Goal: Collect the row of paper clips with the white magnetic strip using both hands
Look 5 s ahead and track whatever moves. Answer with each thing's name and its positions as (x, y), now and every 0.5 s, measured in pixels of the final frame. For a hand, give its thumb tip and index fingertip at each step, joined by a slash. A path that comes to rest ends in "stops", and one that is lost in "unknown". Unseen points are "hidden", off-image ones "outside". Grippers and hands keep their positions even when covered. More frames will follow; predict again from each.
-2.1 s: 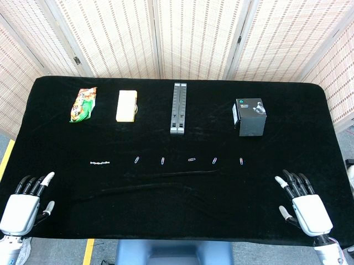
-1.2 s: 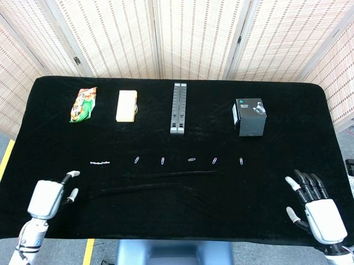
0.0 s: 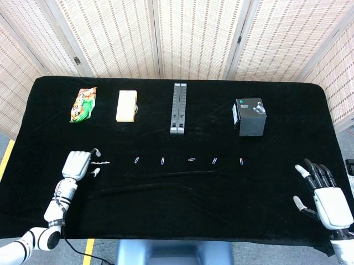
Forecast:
white magnetic strip: (100, 163) (100, 163) (101, 163) (104, 161) (120, 158) (139, 159) (148, 161) (147, 160) (145, 160) (153, 159) (165, 160)
paper clip: (137, 160) (137, 160) (137, 160) (137, 160) (137, 160) (137, 160) (138, 161) (138, 160) (136, 159) (144, 159) (157, 159)
left robot hand: (99, 169)/(100, 155) (100, 167)/(100, 158) (100, 165)/(99, 160) (103, 163)/(102, 159) (119, 160)/(118, 157) (139, 161)/(138, 157) (148, 163)/(147, 159) (147, 162)/(146, 159) (145, 162)/(144, 158) (153, 161)/(152, 158) (165, 162)/(164, 158)
right robot hand: (295, 197)/(296, 166) (296, 195)/(298, 165) (296, 195)/(298, 164) (297, 195)/(298, 164) (302, 195)/(305, 164) (309, 197)/(315, 165) (315, 199)/(323, 167) (317, 199)/(326, 168) (316, 199)/(324, 167) (318, 199)/(327, 168) (325, 201)/(336, 170)

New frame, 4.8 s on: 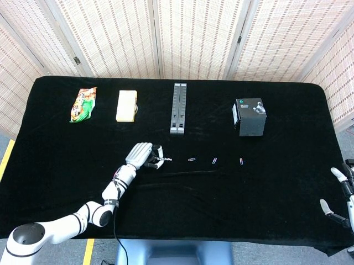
white magnetic strip: (163, 159) (170, 161) (172, 161) (175, 160) (181, 163) (187, 174) (190, 180) (190, 183) stops
paper clip: (154, 158) (161, 160) (163, 160) (166, 158) (172, 161) (178, 171) (182, 177) stops
paper clip: (163, 161) (163, 161) (163, 160) (166, 158) (172, 161) (178, 171) (182, 177) stops
left robot hand: (163, 161)/(161, 157) (169, 163)/(168, 159) (172, 163)/(171, 159) (174, 162)/(173, 158) (180, 165)/(179, 161) (185, 176)/(184, 172) (188, 181)/(187, 177) (186, 186)/(191, 173) (167, 181)/(173, 163) (99, 165)/(100, 145) (38, 175)/(30, 155)
right robot hand: (322, 200)/(332, 169) (329, 203)/(342, 172) (333, 204)/(347, 173) (333, 203)/(347, 173) (335, 205)/(350, 174) (339, 208)/(353, 177) (338, 210)/(353, 179) (337, 211)/(353, 179) (328, 210)/(341, 179) (294, 202)/(298, 173) (238, 195)/(233, 175)

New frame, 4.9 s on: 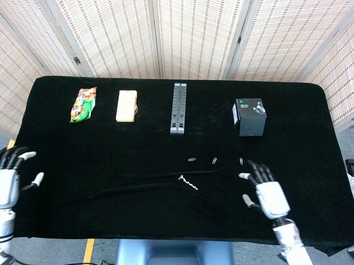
left robot hand: (43, 174)/(35, 153) (19, 181)/(7, 163) outside outside outside outside outside outside outside outside outside
right robot hand: (244, 195)/(240, 175) (212, 194)/(207, 175) (203, 193)/(198, 175) (197, 192)/(192, 175) (198, 189)/(193, 172) (200, 184)/(196, 167) (201, 184)/(197, 172) (200, 185)/(197, 177) (196, 185)/(194, 178) (192, 183)/(191, 178) (193, 182)/(192, 177)

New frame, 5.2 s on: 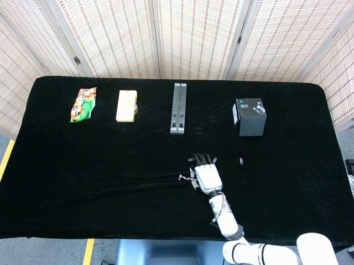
white magnetic strip: (190, 179) (190, 176) (195, 168) (206, 160) (203, 161) (202, 161) (210, 160) (224, 163) (224, 164) (221, 163) (221, 161)
paper clip: (180, 177) (179, 173) (185, 165) (196, 157) (193, 158) (192, 158) (200, 157) (214, 159) (214, 160) (211, 160) (211, 158)
paper clip: (180, 177) (179, 173) (185, 165) (196, 157) (193, 158) (192, 158) (200, 157) (214, 159) (214, 160) (211, 160) (211, 158)
paper clip: (191, 160) (191, 160) (191, 160) (191, 160) (191, 160) (190, 159) (198, 158) (211, 159) (211, 160) (208, 160) (208, 158)
right robot hand: (193, 181)/(192, 177) (192, 178)/(192, 174) (197, 171)/(197, 166) (208, 164)/(208, 159) (205, 164)/(205, 160) (204, 163)/(204, 160) (212, 163)/(212, 159) (225, 167)/(225, 162) (225, 166)/(226, 162) (223, 165)/(223, 161) (222, 164)/(223, 159)

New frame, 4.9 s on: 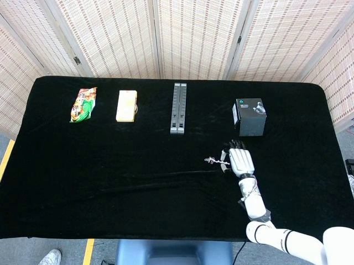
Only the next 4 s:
white magnetic strip: (221, 162) (224, 158) (240, 161) (247, 163) (247, 162) (252, 173) (255, 186) (252, 189) (251, 189)
paper clip: (210, 160) (214, 153) (231, 157) (238, 157) (238, 157) (242, 167) (244, 180) (242, 189) (242, 192)
paper clip: (210, 160) (214, 153) (231, 157) (238, 157) (238, 157) (242, 167) (244, 180) (242, 189) (242, 192)
paper clip: (207, 160) (212, 153) (229, 156) (236, 156) (237, 155) (240, 165) (242, 178) (240, 188) (239, 192)
paper clip: (212, 161) (216, 156) (233, 159) (240, 160) (240, 160) (244, 170) (246, 183) (245, 190) (244, 193)
paper clip: hidden hidden (241, 161) (241, 161) (241, 160) (245, 170) (247, 183) (245, 190) (244, 192)
right robot hand: (222, 165)/(222, 160) (225, 161)/(226, 157) (241, 164)/(242, 160) (248, 165)/(249, 161) (248, 165)/(249, 161) (253, 176)/(254, 172) (255, 189)/(257, 185) (253, 191)/(255, 173) (275, 187)/(277, 158)

